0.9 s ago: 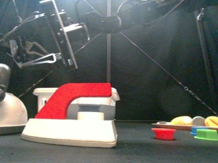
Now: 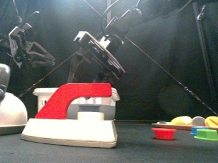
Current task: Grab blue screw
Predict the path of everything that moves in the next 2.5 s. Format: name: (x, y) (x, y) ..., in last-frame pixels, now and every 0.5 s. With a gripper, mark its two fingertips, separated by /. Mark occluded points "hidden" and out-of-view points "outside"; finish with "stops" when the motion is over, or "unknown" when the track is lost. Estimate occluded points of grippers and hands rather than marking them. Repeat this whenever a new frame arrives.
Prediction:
right gripper: (86, 99)/(69, 88) (84, 109)/(68, 99) (90, 115)/(78, 110) (93, 118)/(81, 114) (92, 119)/(83, 116) (89, 118)/(82, 115)

